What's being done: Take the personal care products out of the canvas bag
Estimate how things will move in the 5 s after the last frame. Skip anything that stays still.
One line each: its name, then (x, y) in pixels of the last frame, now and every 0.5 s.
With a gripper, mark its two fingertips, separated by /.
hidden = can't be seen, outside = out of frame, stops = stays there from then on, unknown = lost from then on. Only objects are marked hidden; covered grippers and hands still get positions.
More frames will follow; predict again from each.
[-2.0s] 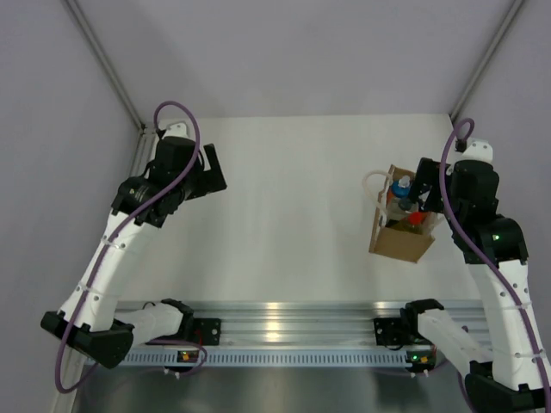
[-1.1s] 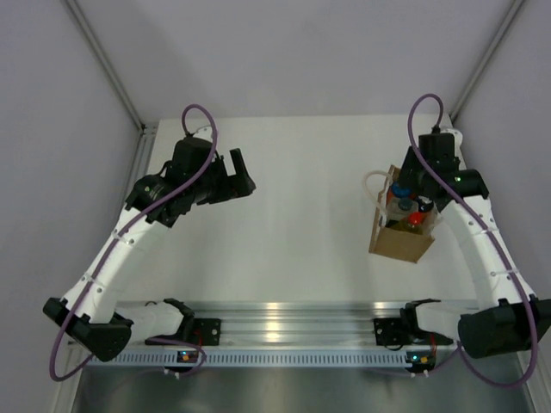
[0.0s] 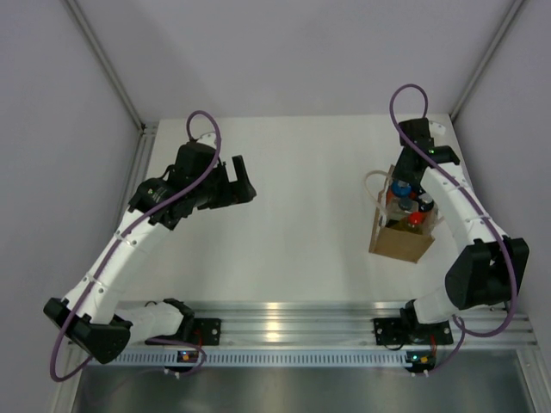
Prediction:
orange bottle with light blue top: (397, 194) (397, 194) (397, 194) (398, 191) (402, 181) (403, 164) (390, 148) (344, 154) (311, 172) (302, 182) (302, 184)
robot's left gripper: (225, 198)/(255, 192) (224, 198)/(255, 193) (224, 198)/(255, 193) (223, 197)/(254, 192) (223, 197)/(254, 192) (222, 197)/(253, 193) (220, 198)/(251, 193) (215, 199)/(246, 194) (211, 202)/(242, 197) stops
robot's right gripper: (402, 176)/(408, 179) (402, 177)/(408, 179) (404, 177)/(408, 179) (405, 174)/(409, 175) (408, 156)/(413, 157) (413, 130)/(418, 131) (396, 111)/(401, 111) (341, 124)/(346, 123) (306, 146)/(310, 145) (298, 161)/(302, 160) (303, 152)/(317, 150)

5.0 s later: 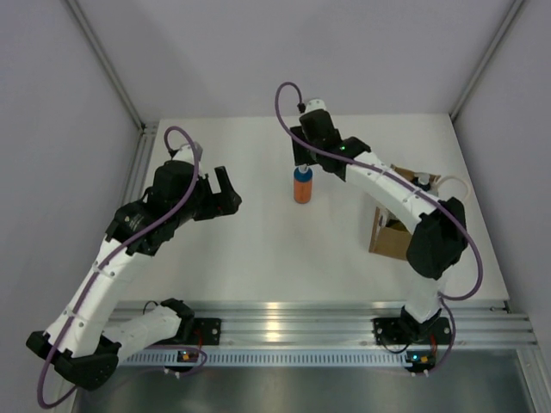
orange bottle with navy top: (415, 191) (415, 191) (415, 191) (415, 191) (415, 191) (415, 191) (414, 191) (413, 191) (413, 191) (421, 180) (418, 160)
robot's left gripper: (209, 204)/(240, 199) (214, 205)/(245, 201) (218, 206)/(249, 205) (218, 210)/(249, 208) stops
robot's right gripper: (299, 154)/(314, 151) (423, 161)/(434, 165) (428, 178)/(439, 184) (419, 173)/(431, 182) (418, 168)/(428, 176) (418, 172)/(427, 179) (422, 176)/(425, 179) (422, 175)/(425, 177) (421, 175)/(425, 177) (430, 160)/(435, 162) (441, 128)/(445, 130)

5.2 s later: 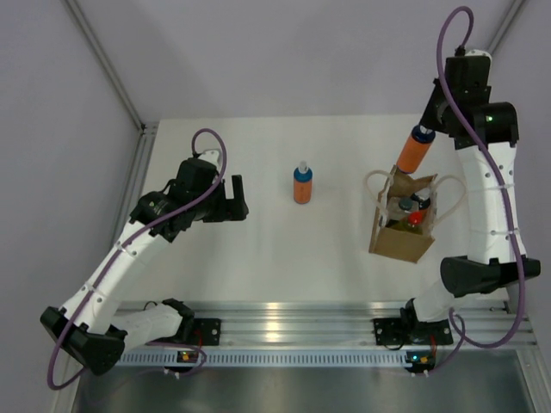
orange bottle with navy top: (415, 150) (378, 146) (343, 163) (333, 180) (331, 187) stops
robot's right gripper: (427, 118)/(432, 119) (386, 114)/(391, 114) (342, 141)/(346, 141) (333, 159)/(337, 159) (325, 159)/(340, 157) (381, 133)/(402, 138) (419, 176)/(435, 186) (421, 181)/(433, 190) (421, 188)/(431, 196) stops

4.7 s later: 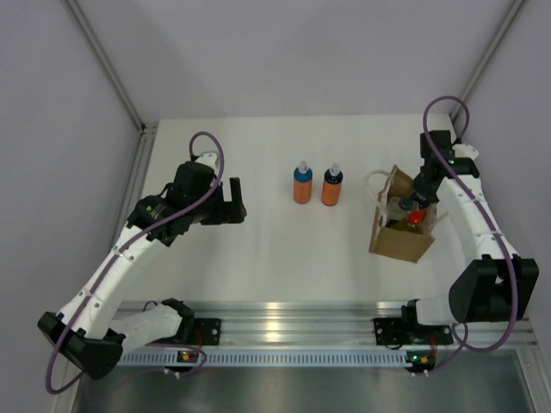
orange bottle with navy top: (418, 208) (418, 208) (418, 208) (418, 208) (418, 208) (418, 203) (423, 186) (425, 161) (387, 141) (353, 144) (323, 148)
robot's right gripper: (422, 192)/(427, 196) (423, 192)/(426, 194) (421, 190)/(428, 195) (423, 189)/(428, 192) (422, 190)/(427, 193) (423, 189)/(426, 191) (432, 167)/(436, 169) (438, 131)/(443, 132) (394, 111)/(399, 112) (355, 118)/(360, 118) (325, 121)/(329, 120)

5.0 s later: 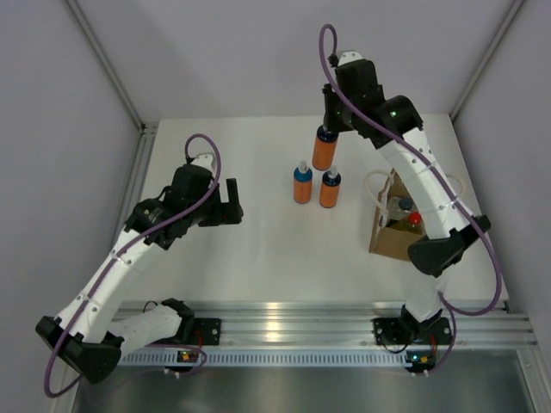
orange bottle with navy top: (325, 147) (307, 157) (291, 168) (305, 194) (312, 211) (313, 218) stops
robot's left gripper: (211, 214)/(243, 212) (211, 215)/(242, 213) (211, 215)/(242, 213) (211, 215)/(243, 213) (211, 216)/(243, 214) (213, 216)/(244, 214) (214, 217)/(246, 215) (218, 217)/(249, 215) stops
robot's right gripper: (326, 120)/(331, 120) (304, 128)/(309, 127) (289, 139)/(293, 137) (297, 172)/(301, 171) (310, 196)/(314, 195) (305, 190)/(323, 186) (365, 162)/(386, 162) (409, 190)/(425, 193) (409, 212)/(422, 214) (409, 219)/(419, 222) (409, 219)/(419, 222)

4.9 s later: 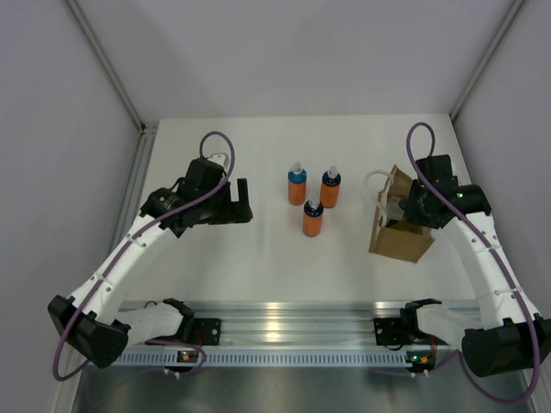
yellow bottle with red cap: (405, 231) (405, 231) (406, 230) (409, 224) (415, 215) (414, 198) (395, 197) (359, 214) (338, 228) (333, 232) (333, 232)
robot's right gripper: (409, 219)/(419, 222) (409, 218)/(419, 221) (410, 218)/(418, 220) (415, 205)/(424, 207) (426, 190)/(435, 192) (433, 170)/(443, 171) (411, 169)/(420, 169) (358, 193)/(366, 190) (342, 212)/(349, 209) (328, 212)/(346, 205) (379, 180)/(404, 178)

